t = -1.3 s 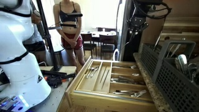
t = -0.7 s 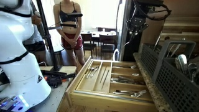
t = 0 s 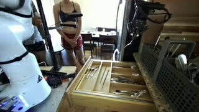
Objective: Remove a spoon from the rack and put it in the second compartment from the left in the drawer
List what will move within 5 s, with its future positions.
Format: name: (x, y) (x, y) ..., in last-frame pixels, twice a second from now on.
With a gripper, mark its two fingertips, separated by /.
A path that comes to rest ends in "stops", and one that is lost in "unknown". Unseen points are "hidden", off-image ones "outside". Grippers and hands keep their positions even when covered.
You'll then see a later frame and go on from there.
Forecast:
silver spoon: (126, 47) (126, 48) (126, 49) (127, 51) (127, 54) (127, 55) (127, 55) (126, 57) stops
black robot gripper: (132, 42)/(133, 40) (132, 43)/(133, 42) (132, 44)/(133, 42) (132, 46)/(134, 45) (133, 49)/(134, 47) (133, 50)/(134, 49) (133, 50)/(134, 49) (132, 52)/(133, 51) stops

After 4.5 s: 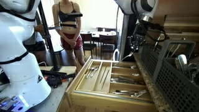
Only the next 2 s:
silver spoon: (126, 57) (126, 57) (126, 58) (125, 65) (125, 72)

